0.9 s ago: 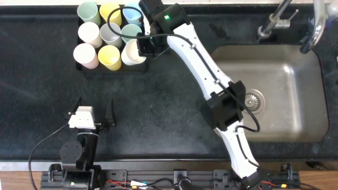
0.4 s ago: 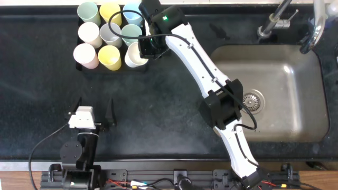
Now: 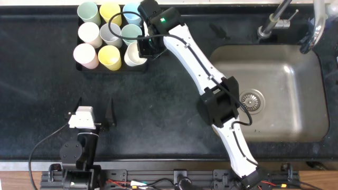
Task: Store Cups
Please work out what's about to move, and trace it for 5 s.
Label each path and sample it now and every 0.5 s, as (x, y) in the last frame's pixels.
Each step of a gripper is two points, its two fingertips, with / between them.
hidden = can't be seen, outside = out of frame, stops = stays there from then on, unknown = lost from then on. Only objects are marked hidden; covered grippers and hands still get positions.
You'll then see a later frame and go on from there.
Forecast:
robot's right gripper: (146, 56)/(146, 56) (148, 59)/(148, 59) (148, 59)/(148, 59) (146, 58)/(149, 58) (138, 57)/(150, 56) (151, 33)/(176, 24) (201, 33)/(232, 24) (228, 67)/(262, 60) (224, 90)/(252, 84) (224, 97)/(254, 90) (225, 97)/(254, 93)

